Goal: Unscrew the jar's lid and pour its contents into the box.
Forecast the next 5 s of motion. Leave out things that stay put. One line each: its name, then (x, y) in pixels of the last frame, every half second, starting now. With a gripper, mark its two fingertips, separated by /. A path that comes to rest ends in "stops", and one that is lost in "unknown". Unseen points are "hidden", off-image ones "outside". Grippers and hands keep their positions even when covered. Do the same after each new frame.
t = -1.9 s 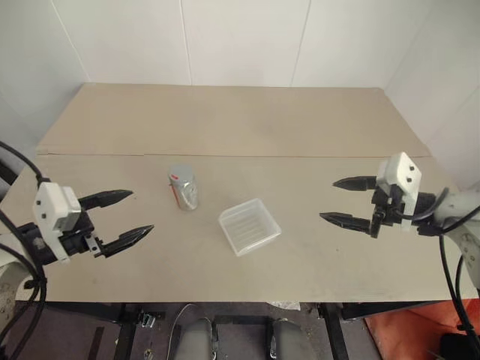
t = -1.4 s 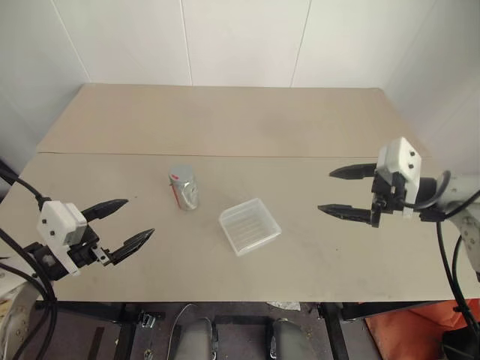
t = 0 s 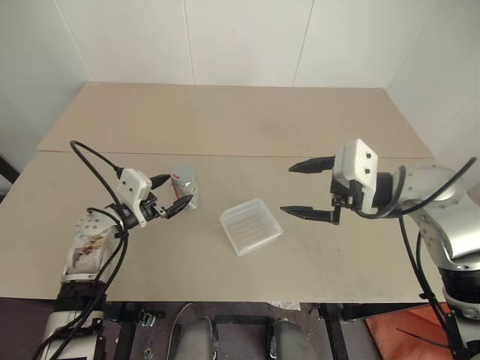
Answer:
silver jar: (185, 191) (185, 190) (184, 185) (195, 172) (203, 171) (203, 184) (190, 182) (189, 177) (185, 178) (188, 177) (190, 176)
gray lid with red mark: (181, 173) (181, 173) (180, 166) (189, 147) (197, 146) (199, 157) (183, 155) (182, 152) (179, 152) (181, 151) (183, 150)
left gripper: (171, 175)/(193, 195) (182, 171)/(205, 186) (188, 166)/(205, 179) (215, 153)/(218, 174) (226, 151)/(226, 175) (225, 165)/(228, 193) (218, 166)/(215, 189) (214, 159)/(212, 182) (210, 161)/(209, 183) (213, 160)/(212, 182) (215, 159)/(215, 180)
right gripper: (288, 170)/(280, 208) (287, 168)/(278, 207) (268, 157)/(258, 196) (203, 123)/(187, 160) (192, 134)/(178, 160) (188, 143)/(188, 178) (200, 140)/(199, 177) (192, 130)/(174, 164) (187, 133)/(167, 166) (184, 131)/(165, 165) (182, 129)/(162, 164)

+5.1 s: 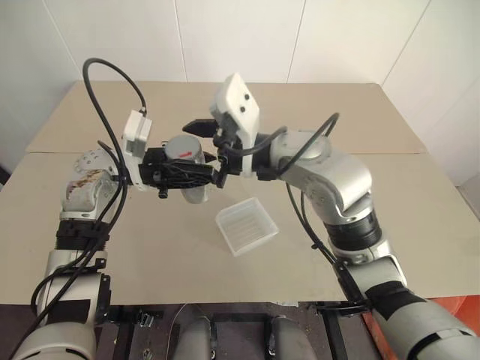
silver jar: (191, 175) (181, 180) (180, 181) (190, 178) (185, 178) stops
gray lid with red mark: (184, 149) (173, 155) (172, 156) (182, 152) (178, 153) (175, 154) (180, 155) (180, 155) (177, 157) (178, 157) (190, 159)
left gripper: (216, 158)/(215, 180) (208, 163)/(207, 185) (206, 165)/(205, 186) (215, 162)/(214, 184) (210, 161)/(211, 183) (209, 163)/(209, 184) (213, 164)/(212, 186) stops
right gripper: (181, 129)/(162, 164) (215, 121)/(196, 152) (220, 124)/(203, 155) (185, 129)/(168, 167) (204, 126)/(185, 161) (216, 135)/(203, 172) (179, 128)/(161, 166) (180, 129)/(161, 166) (194, 132)/(179, 170) (193, 134)/(180, 174) (189, 138)/(172, 174)

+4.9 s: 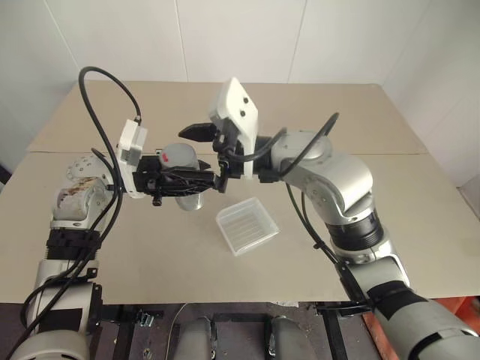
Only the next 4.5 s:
silver jar: (185, 182) (185, 181) (184, 180) (202, 174) (227, 173) (253, 171) (216, 166) (189, 180) (191, 185) (193, 191)
gray lid with red mark: (179, 157) (236, 168) (293, 179) (309, 203) (312, 214) (315, 224) stops
left gripper: (211, 166)/(210, 187) (209, 166)/(210, 186) (207, 166)/(210, 185) (223, 164)/(228, 179) (248, 169)/(253, 178) (273, 174)/(278, 177) (225, 159)/(239, 165) (181, 163)/(201, 174) (151, 174)/(171, 196) (121, 184)/(142, 218)
right gripper: (178, 135)/(161, 173) (235, 152)/(219, 179) (292, 168)/(278, 185) (303, 187)/(289, 204) (295, 185)/(284, 208) (287, 183)/(278, 211) (286, 178)/(275, 207) (287, 176)/(274, 204) (300, 180)/(287, 209) (313, 184)/(299, 214)

